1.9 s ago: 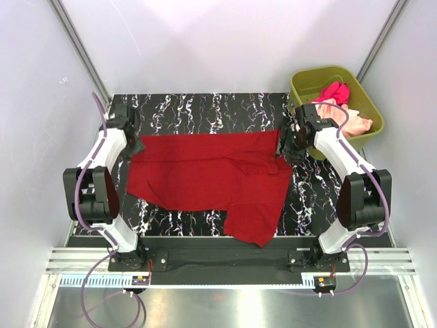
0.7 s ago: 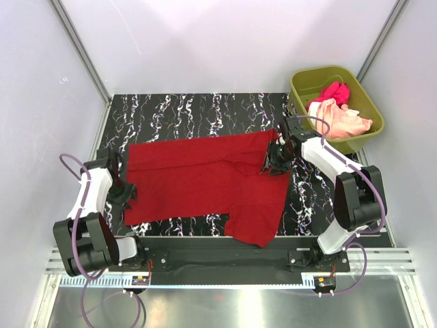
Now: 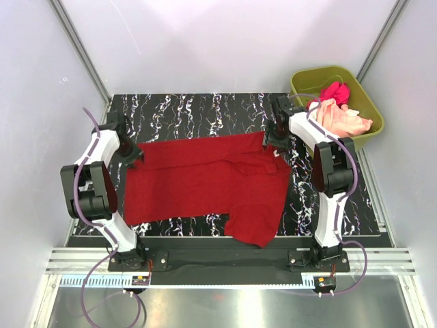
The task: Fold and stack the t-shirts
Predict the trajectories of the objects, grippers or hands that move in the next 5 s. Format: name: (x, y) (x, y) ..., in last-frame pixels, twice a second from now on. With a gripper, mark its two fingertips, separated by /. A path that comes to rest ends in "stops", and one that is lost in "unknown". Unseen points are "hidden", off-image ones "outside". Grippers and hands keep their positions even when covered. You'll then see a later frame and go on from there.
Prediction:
robot's left gripper: (136, 167)/(141, 163) (134, 151)/(139, 147) (132, 151)/(136, 147) (131, 155)/(135, 151) (125, 160)/(131, 155) (124, 167)/(130, 162) (123, 170)/(128, 165) (126, 171)/(131, 166) (129, 169)/(129, 169) stops
robot's right gripper: (266, 149)/(277, 152) (268, 125)/(274, 126) (268, 130)/(275, 131) (277, 130)/(277, 130) (273, 127)/(284, 128) (272, 140)/(280, 142) (273, 163)/(280, 165) (271, 163)/(278, 165) (272, 165)/(278, 167) (273, 170)/(277, 171) (275, 170)/(275, 170)

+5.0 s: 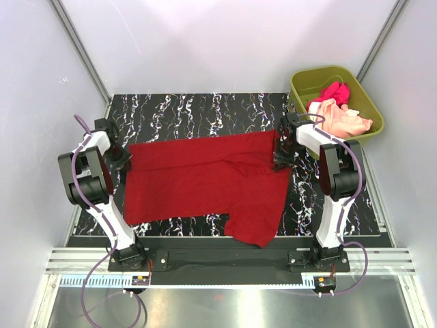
dark red t-shirt: (212, 183) (210, 179) (212, 177) (212, 177) (212, 176) (212, 170) (213, 164) (213, 165) (214, 168) (213, 173) (213, 174)
robot's left gripper: (129, 169)/(129, 169) (126, 149)/(126, 149) (128, 156)/(128, 156) (127, 157)/(129, 156) (127, 153)/(127, 153) (127, 124)/(127, 124) (133, 110)/(133, 110) (135, 101)/(135, 101) (137, 121)/(137, 121) (135, 136)/(135, 136) (132, 144)/(132, 144)
robot's right gripper: (275, 170)/(275, 170) (270, 133)/(270, 133) (268, 121)/(268, 121) (268, 126)/(268, 126) (269, 124)/(269, 124) (272, 95)/(272, 95) (272, 82)/(272, 82) (276, 85)/(276, 85) (281, 98)/(281, 98) (282, 130)/(282, 130) (282, 135)/(282, 135)

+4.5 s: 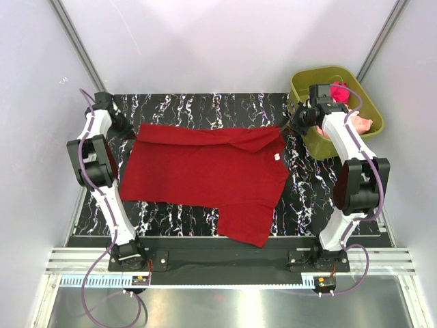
dark red t-shirt: (213, 174) (213, 174) (213, 174) (212, 175) (212, 175) (208, 168) (206, 163) stops
robot's left gripper: (135, 137)/(135, 137) (132, 144)/(132, 144) (131, 144)/(131, 144) (125, 143)/(130, 140) (150, 137)/(151, 136) (142, 134)/(144, 133) (128, 137)/(138, 128) (130, 183)/(136, 178) (146, 183)/(152, 179) stops
robot's right gripper: (282, 131)/(282, 131) (282, 136)/(282, 136) (281, 149)/(281, 149) (277, 153)/(287, 157) (269, 136)/(274, 137) (261, 125)/(265, 126) (256, 115)/(269, 117) (253, 133)/(262, 136) (249, 154)/(249, 154) (250, 154)/(250, 154) (243, 141)/(243, 141)

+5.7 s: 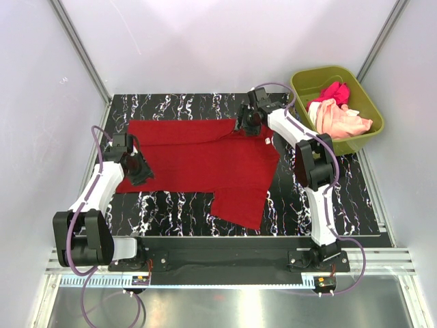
robot's left gripper: (146, 181)/(152, 177) (147, 181)/(153, 177) (148, 181)/(154, 178) (148, 182)/(154, 178) (148, 181)/(154, 177) (149, 181)/(155, 178) (151, 181)/(157, 178) (205, 162)/(208, 161) (218, 154)/(222, 151) (222, 157)/(226, 153) (221, 157)/(227, 153)
robot's right gripper: (234, 131)/(245, 135) (236, 132)/(237, 132) (237, 133)/(239, 134) (235, 133)/(239, 135) (235, 135)/(235, 135) (235, 146)/(235, 146) (224, 155)/(231, 164) (270, 135)/(271, 136) (257, 142)/(262, 144) (255, 142)/(260, 144) (252, 141)/(257, 142)

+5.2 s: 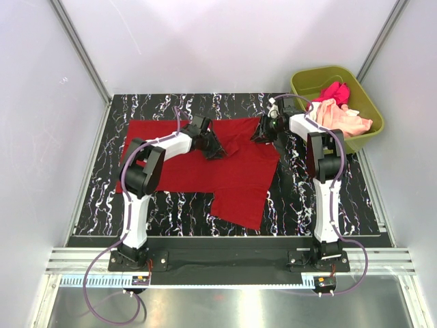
robot's left gripper: (222, 157)/(226, 154) (221, 156)/(221, 156) (217, 159)/(217, 159) (214, 161)/(216, 160) (188, 136)/(196, 134) (153, 158)/(161, 154) (121, 184)/(129, 177) (117, 194)/(124, 187) (121, 194)/(128, 187) (125, 189)/(125, 189) (123, 190)/(123, 190)
robot's right gripper: (251, 140)/(255, 142) (255, 143)/(255, 143) (259, 152)/(259, 152) (261, 162)/(265, 164) (262, 125)/(269, 127) (255, 124)/(263, 127) (255, 122)/(271, 125) (251, 169)/(267, 174) (253, 194)/(268, 202) (260, 205)/(272, 213) (265, 206)/(274, 213)

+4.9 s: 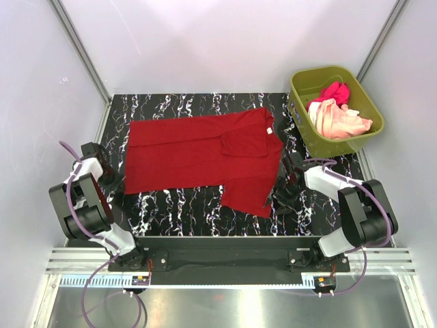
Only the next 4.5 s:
dark red t-shirt: (210, 157) (210, 158) (209, 160) (208, 166) (205, 156) (204, 150) stops
robot's left gripper: (123, 190)/(123, 190) (122, 190)/(122, 190) (120, 191)/(120, 191) (119, 203)/(119, 203) (118, 176)/(118, 176) (120, 167)/(120, 167) (122, 161)/(122, 161) stops
robot's right gripper: (265, 206)/(275, 213) (265, 207)/(271, 211) (271, 209)/(271, 209) (276, 211)/(276, 211) (272, 149)/(272, 149) (268, 126)/(268, 126) (268, 127)/(268, 127) (268, 128)/(268, 128) (267, 126)/(267, 126) (264, 123)/(265, 124)

